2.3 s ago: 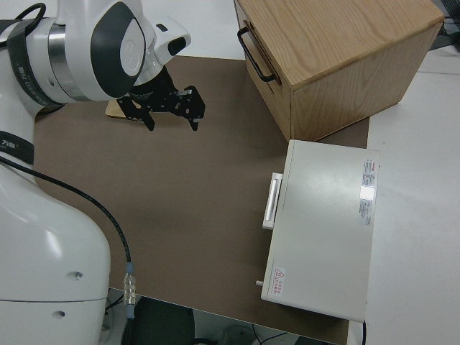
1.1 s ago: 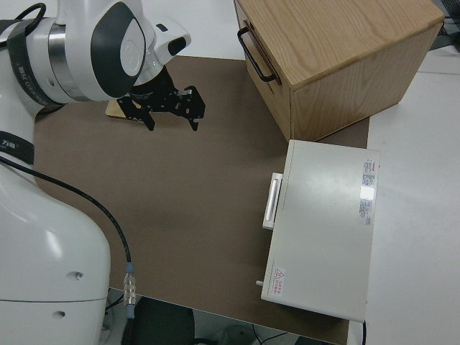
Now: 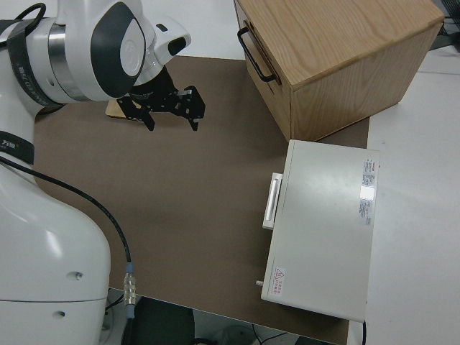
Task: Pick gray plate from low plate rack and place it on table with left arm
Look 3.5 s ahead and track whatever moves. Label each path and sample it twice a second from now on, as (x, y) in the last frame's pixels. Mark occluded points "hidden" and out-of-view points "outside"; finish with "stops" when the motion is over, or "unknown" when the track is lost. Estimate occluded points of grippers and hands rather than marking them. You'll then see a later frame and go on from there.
gray round plate: hidden hidden hidden (19, 167) (28, 166) (36, 166) stops

